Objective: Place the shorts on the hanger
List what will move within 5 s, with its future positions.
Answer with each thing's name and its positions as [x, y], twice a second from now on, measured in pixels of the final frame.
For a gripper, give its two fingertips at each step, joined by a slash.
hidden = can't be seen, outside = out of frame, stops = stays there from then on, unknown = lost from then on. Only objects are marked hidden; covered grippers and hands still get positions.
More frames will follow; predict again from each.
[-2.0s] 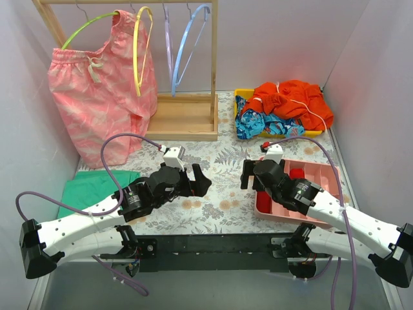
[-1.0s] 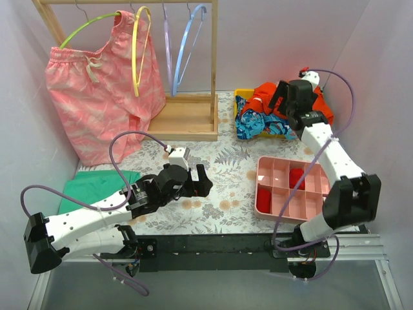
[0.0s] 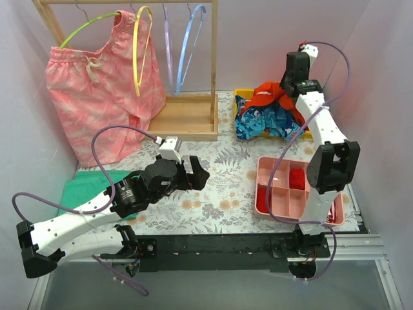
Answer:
orange shorts: [286, 99] [291, 80] [292, 79] [250, 118] [203, 143] [207, 156] [210, 169] [209, 169] [208, 168] [207, 168] [202, 172]
robot's left gripper: [185, 171]/[209, 173] [186, 170]/[209, 172] [185, 167]/[209, 169] [174, 166]/[196, 163] [158, 172]/[177, 163] [166, 188]/[177, 182] [174, 190]/[182, 186] [178, 192]/[185, 190] [179, 188]/[184, 186] [181, 167]/[182, 166] [173, 161]/[174, 161]
robot's right gripper: [291, 83]/[291, 83] [307, 46]/[307, 46] [317, 16]/[317, 16] [267, 38]/[267, 38] [221, 79]/[221, 79] [240, 172]/[253, 171] [236, 176]/[248, 172] [232, 184]/[244, 176] [228, 189]/[241, 180] [227, 193]/[242, 181] [223, 195]/[238, 184]

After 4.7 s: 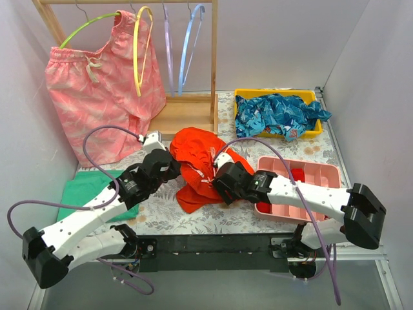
orange shorts: [206, 168] [200, 174] [199, 160] [200, 142] [195, 161] [201, 170] [197, 172] stops
robot's left gripper: [178, 164]/[179, 163] [171, 162]/[172, 162] [152, 152]/[153, 152] [134, 117]/[136, 116] [161, 187]/[162, 187] [157, 178]/[175, 171] [127, 106]/[151, 96] [111, 54]/[133, 43] [129, 61]/[144, 57] [129, 65]/[138, 63] [140, 65]/[147, 64]
robot's right gripper: [226, 194]/[241, 183] [221, 193]/[236, 182] [230, 148]/[230, 148] [221, 97]/[221, 97] [242, 180]/[242, 180] [226, 170]/[237, 164] [223, 158]/[235, 154] [221, 160]/[232, 155] [219, 161]/[230, 155] stops

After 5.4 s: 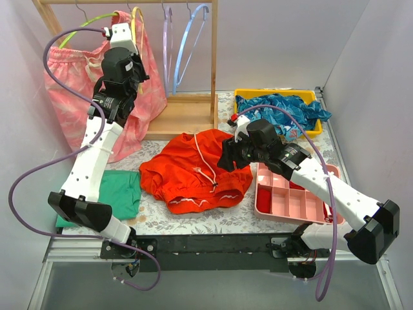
yellow hanger: [137, 46] [135, 46] [131, 45] [131, 42] [132, 39] [128, 50] [122, 98] [163, 158] [175, 177] [181, 187] [184, 191]
robot's left gripper: [135, 63]/[139, 62] [133, 58]/[136, 57] [127, 55]/[131, 54] [125, 50]/[129, 49] [126, 50]/[130, 49] [122, 61]/[126, 61] [110, 102]/[114, 101] [136, 158]/[139, 158] [148, 184]/[150, 184] [150, 193]/[152, 194] [154, 198]/[156, 200]
robot's right gripper: [217, 164]/[228, 158] [217, 163]/[228, 157] [217, 163]/[228, 157] [217, 163]/[227, 157] [216, 162]/[227, 156] [218, 160]/[229, 154] [220, 161]/[231, 155] [219, 174]/[229, 168] [228, 189]/[240, 182] [236, 195]/[247, 189] [238, 187]/[238, 187]

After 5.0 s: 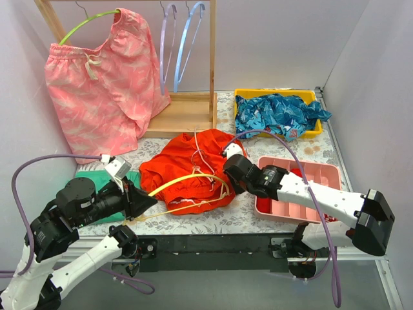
orange shorts: [196, 172] [193, 171] [193, 168] [195, 163] [199, 159] [200, 163] [202, 163] stops
yellow hanger: [184, 191] [188, 179] [187, 165] [188, 155] [188, 146] [194, 151] [198, 153] [202, 152] [207, 155] [219, 170] [221, 170]
robot's left gripper: [156, 198]/[158, 199] [157, 186]/[159, 188] [157, 176]/[160, 178] [165, 172]/[167, 174] [164, 167]/[166, 169] [173, 176]/[175, 177] [176, 172]/[177, 173] [181, 172]/[182, 173] [186, 173]/[187, 175] [178, 166]/[187, 174] [182, 189]/[189, 187]
robot's right gripper: [235, 183]/[235, 183] [233, 171]/[233, 171] [224, 159]/[224, 159] [214, 136]/[214, 136] [196, 131]/[196, 131] [211, 161]/[226, 153] [234, 132]/[248, 137] [222, 129]/[229, 142] [223, 134]/[223, 135] [225, 154]/[225, 154] [224, 147]/[224, 147]

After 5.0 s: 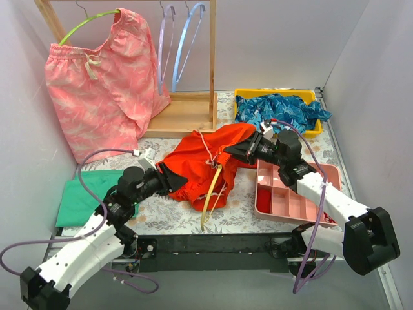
orange shorts: [205, 163] [205, 161] [205, 162] [208, 159] [216, 148] [217, 141] [212, 122] [205, 142] [199, 137] [199, 138] [194, 158]
yellow hanger: [221, 170] [219, 166] [219, 168] [218, 161] [215, 144] [209, 131] [203, 111] [192, 133] [188, 128] [186, 129] [194, 143]
robot's left gripper: [181, 180]/[187, 179] [185, 203]/[194, 201] [190, 202]/[197, 200] [190, 200]/[191, 200] [186, 199]/[188, 199] [176, 198]/[177, 197] [177, 146]/[178, 145] [177, 157]/[178, 156] [151, 153]/[152, 152] [164, 163]/[165, 162] [172, 151]/[175, 150]
robot's right gripper: [225, 149]/[225, 149] [224, 144]/[224, 144] [224, 147]/[224, 147] [225, 143]/[225, 143] [222, 113]/[222, 113] [224, 109]/[224, 109] [220, 90]/[220, 90] [229, 99]/[229, 99] [192, 108]/[192, 108] [207, 100]/[207, 100] [205, 119]/[205, 119]

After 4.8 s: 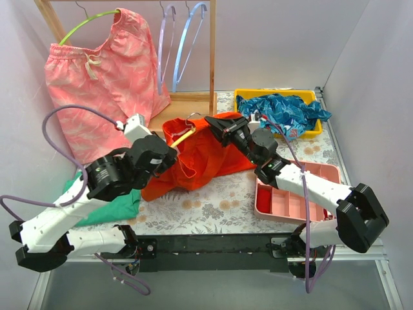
orange shorts: [194, 155] [196, 163] [197, 169] [197, 171] [198, 172] [198, 170] [191, 169] [188, 168] [186, 171] [182, 171] [163, 160]
yellow hanger: [192, 139] [197, 148] [200, 155] [200, 157] [200, 155] [192, 149] [186, 145] [181, 142] [174, 141] [164, 143] [138, 127]
robot's left gripper: [172, 151]/[175, 150] [183, 161]/[200, 159] [168, 158]/[189, 165] [168, 169]/[184, 177] [176, 175]/[179, 176] [167, 171]/[170, 173] [158, 164]/[162, 166] [152, 164]/[156, 166] [143, 167]/[147, 169] [136, 173]/[140, 173] [120, 145]/[124, 144]
robot's right gripper: [205, 119]/[205, 119] [213, 133]/[213, 133] [212, 136]/[212, 136] [211, 138]/[211, 138] [211, 136]/[211, 136] [208, 127]/[217, 134] [184, 151]/[202, 141] [205, 122]/[205, 122] [196, 120]/[206, 115] [176, 109]/[197, 99] [190, 128]/[211, 118]

